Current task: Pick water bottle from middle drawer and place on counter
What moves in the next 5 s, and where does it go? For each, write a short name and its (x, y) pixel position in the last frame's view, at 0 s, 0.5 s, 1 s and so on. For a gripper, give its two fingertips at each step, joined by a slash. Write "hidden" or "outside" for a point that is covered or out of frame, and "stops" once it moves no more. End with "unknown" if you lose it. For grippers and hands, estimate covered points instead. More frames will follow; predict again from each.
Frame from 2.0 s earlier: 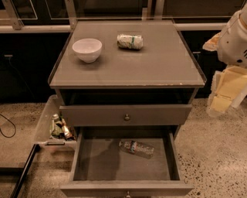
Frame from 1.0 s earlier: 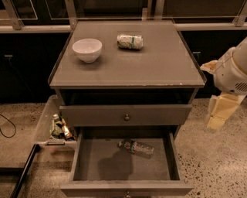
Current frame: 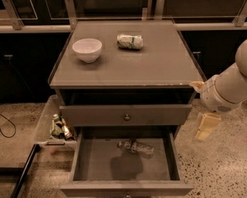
robot gripper with yellow fingers: (198, 140)/(190, 84) (184, 150)/(181, 100) (173, 160)/(174, 116) (167, 163)/(170, 121) (164, 165)/(167, 125) (159, 168)/(163, 128) (153, 171)/(159, 132) (147, 169)/(153, 132) (140, 167)/(148, 133) (136, 166)/(144, 135) (134, 164)/(141, 138)

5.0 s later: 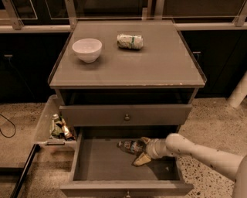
clear plastic water bottle: (136, 148) (135, 149) (135, 149) (135, 148) (136, 148) (138, 146) (144, 142) (151, 133) (156, 128) (156, 124) (146, 114)
robot gripper with yellow fingers: (134, 164)/(141, 138) (134, 158)/(139, 142) (135, 156)/(139, 143) (135, 155)/(139, 142) (135, 156)/(139, 142) (139, 155)/(142, 140) (146, 152)/(149, 135) (152, 143)/(155, 126) (156, 139)/(160, 121) (156, 135)/(160, 116) (148, 125)/(151, 105)

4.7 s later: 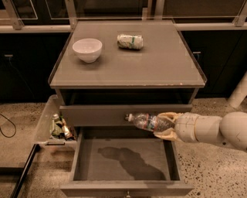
clear plastic water bottle: (153, 123) (143, 109) (140, 97) (140, 86) (141, 75) (146, 62) (151, 54) (154, 50) (156, 53) stops
robot gripper with yellow fingers: (154, 134)/(157, 115) (145, 120)/(147, 100) (142, 108)/(144, 87) (143, 97)/(145, 76) (143, 86)/(146, 65) (149, 74)/(153, 53) (154, 66)/(159, 46) (156, 63)/(162, 44) (156, 64)/(162, 46) stops

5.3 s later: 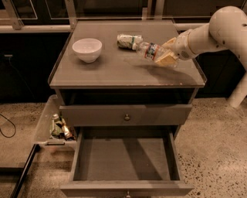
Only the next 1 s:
clear plastic water bottle: (156, 54) (156, 56) (158, 61)
robot gripper with yellow fingers: (155, 63)/(161, 46) (154, 65)/(163, 44) (154, 72)/(167, 38)

